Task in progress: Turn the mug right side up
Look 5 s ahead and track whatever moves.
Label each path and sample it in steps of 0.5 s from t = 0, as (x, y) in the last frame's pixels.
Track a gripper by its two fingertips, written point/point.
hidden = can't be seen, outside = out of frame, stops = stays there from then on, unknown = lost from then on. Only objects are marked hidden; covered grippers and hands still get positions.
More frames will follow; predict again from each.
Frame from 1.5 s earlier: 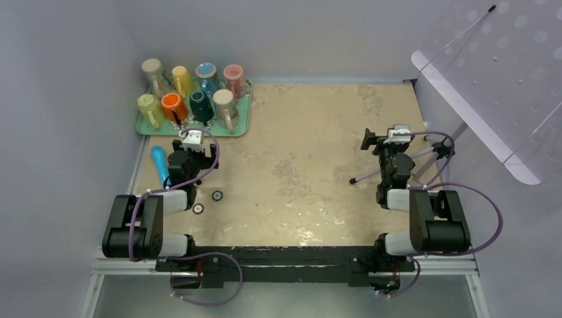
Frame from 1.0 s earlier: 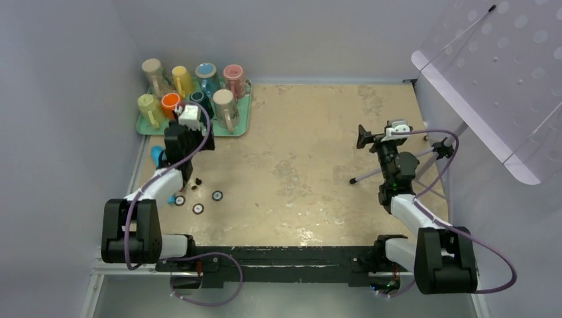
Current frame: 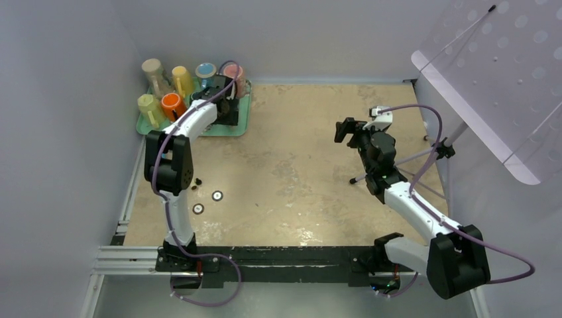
beige patterned mug with teal base: (226, 109) (227, 108) (229, 106) (235, 111) (237, 107) (239, 117) (230, 128) (229, 130) (231, 128) (238, 128) (244, 124)
robot's left gripper: (217, 123)/(232, 124) (225, 116)/(238, 116) (227, 119)/(229, 118) (230, 124)/(233, 123) (238, 118)/(240, 116) (240, 115)/(243, 113) (235, 130)/(237, 129) (236, 124)/(238, 123) (238, 123)/(240, 121) (241, 121)/(243, 120) (245, 120)/(247, 118)
robot's right gripper: (337, 123)/(362, 124) (337, 127)/(361, 129) (333, 124)/(358, 124) (277, 127)/(295, 126) (256, 115)/(266, 121) (252, 115)/(262, 125) (252, 118)/(264, 126) (233, 139)/(256, 133) (231, 151)/(253, 139) (228, 142)/(249, 132) (242, 138)/(258, 132)

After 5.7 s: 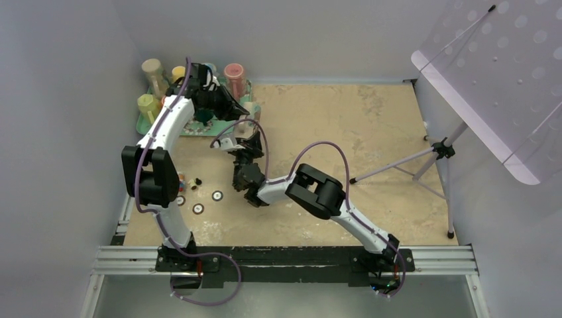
beige patterned mug with teal base: (249, 119) (255, 134) (274, 138) (302, 132) (309, 135) stops
dark green mug: (201, 106) (201, 106) (201, 106) (201, 106) (201, 106) (201, 106) (203, 107) (212, 105) (228, 87) (245, 94) (249, 97)
robot's left gripper: (246, 116)/(247, 114) (236, 117)/(248, 108) (218, 97)/(240, 94) (199, 105)/(219, 106) (196, 116)/(216, 118) (199, 118)/(214, 119) (202, 122)/(206, 122) (208, 122)/(210, 122) (229, 110)/(232, 110) (241, 122)/(242, 121) (246, 127)/(247, 127)
robot's right gripper: (256, 130)/(257, 130) (266, 130)/(268, 129) (287, 137)/(289, 136) (318, 137)/(320, 137) (322, 134)/(324, 134) (314, 128)/(327, 126) (317, 117)/(331, 116) (301, 118)/(320, 113) (278, 127)/(296, 107) (273, 106)/(291, 88) (259, 95)/(277, 77)

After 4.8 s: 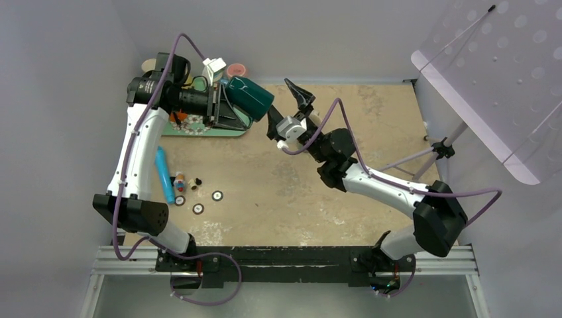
dark green mug: (249, 97) (249, 105) (261, 134) (291, 163) (305, 168) stops
orange mug: (175, 107) (175, 107) (175, 107) hidden hidden hidden (175, 107) (177, 106) (190, 106) (200, 111) (208, 96)
robot's left gripper: (245, 127)/(246, 126) (243, 126)/(244, 125) (199, 106)/(222, 107) (186, 121)/(211, 124) (179, 126)/(203, 128) (168, 123)/(191, 125) (168, 113)/(187, 115) (171, 114)/(182, 115) (177, 115)/(179, 115) (188, 123)/(190, 123) (197, 113)/(199, 113)
robot's right gripper: (265, 98)/(283, 80) (260, 90)/(262, 88) (266, 120)/(267, 119) (303, 171)/(305, 170) (317, 167)/(319, 167) (310, 164)/(323, 159) (303, 149)/(327, 141) (304, 148)/(329, 138) (304, 144)/(328, 134) (278, 132)/(301, 122) (225, 107)/(241, 108)

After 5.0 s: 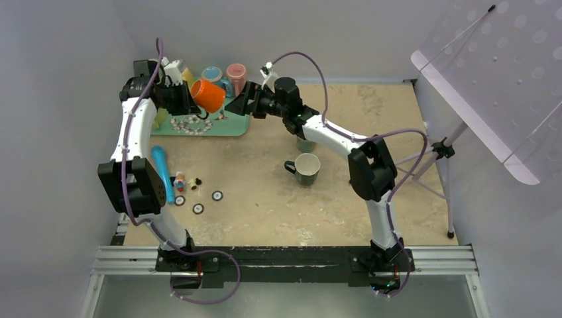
orange mug: (208, 95) (214, 94) (218, 88) (253, 94) (274, 139) (282, 142) stops
pale lime mug: (151, 110) (151, 110) (151, 110) (151, 110) (151, 110) hidden (151, 110) (157, 108) (172, 110) (186, 111) (198, 100)
robot's left gripper: (198, 111)/(200, 111) (207, 111)/(208, 111) (207, 108)/(217, 106) (166, 112)/(191, 110) (154, 123)/(180, 123) (149, 135)/(174, 134) (143, 121)/(164, 118) (153, 121)/(158, 120) (164, 127)/(165, 127) (182, 124)/(184, 124) (199, 110)/(201, 109)
robot's right gripper: (225, 108)/(240, 111) (220, 95)/(228, 99) (218, 91)/(218, 91) (252, 98)/(253, 97) (272, 150)/(272, 149) (275, 150)/(282, 141) (262, 133)/(280, 116) (261, 131)/(279, 113) (255, 127)/(275, 110) (209, 119)/(226, 113) (224, 107)/(234, 113)

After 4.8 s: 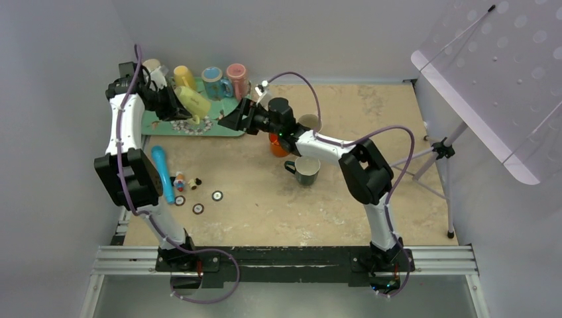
pale lime mug: (192, 103) (206, 96) (216, 91) (241, 90) (269, 162) (274, 170) stops
robot's left gripper: (190, 116)/(191, 116) (205, 108)/(206, 107) (209, 110)/(213, 108) (168, 103)/(192, 98) (172, 110)/(196, 106) (170, 115)/(195, 112) (193, 104)/(216, 107) (232, 85)/(242, 90) (231, 81)/(241, 89) (231, 87)/(237, 92) (221, 90)/(228, 97)
robot's right gripper: (219, 122)/(233, 125) (220, 99)/(227, 106) (217, 91)/(217, 92) (235, 94)/(237, 93) (262, 171)/(263, 169) (266, 179)/(268, 177) (252, 165)/(273, 148) (279, 138)/(305, 127) (287, 133)/(315, 124) (290, 130)/(318, 121) (294, 131)/(322, 122)

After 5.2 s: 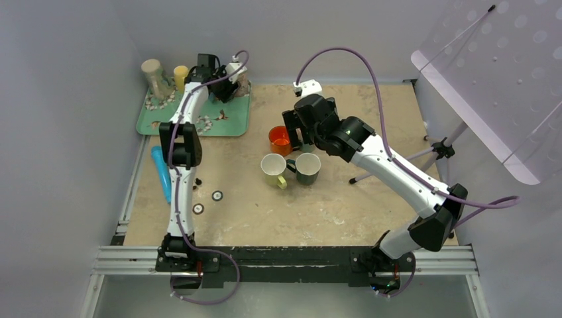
pink patterned mug: (239, 83) (238, 88) (236, 95) (230, 106) (223, 103) (226, 88) (234, 91) (273, 107) (311, 188) (305, 204) (306, 204)
robot's left gripper: (226, 88)/(234, 98) (225, 83)/(227, 85) (222, 95)/(224, 97) (216, 118)/(218, 119) (214, 119)/(217, 118) (223, 112)/(225, 111) (220, 119)/(231, 113) (185, 112)/(207, 110) (186, 113)/(208, 113) (185, 116)/(208, 115) (198, 107)/(219, 111)
robot's right gripper: (296, 133)/(324, 124) (298, 131)/(326, 122) (297, 129)/(325, 120) (264, 126)/(289, 118) (233, 118)/(253, 118) (230, 103)/(242, 108) (226, 99)/(228, 99) (270, 103)/(272, 102) (299, 206)/(301, 205) (294, 214)/(297, 213) (287, 213)/(309, 198)

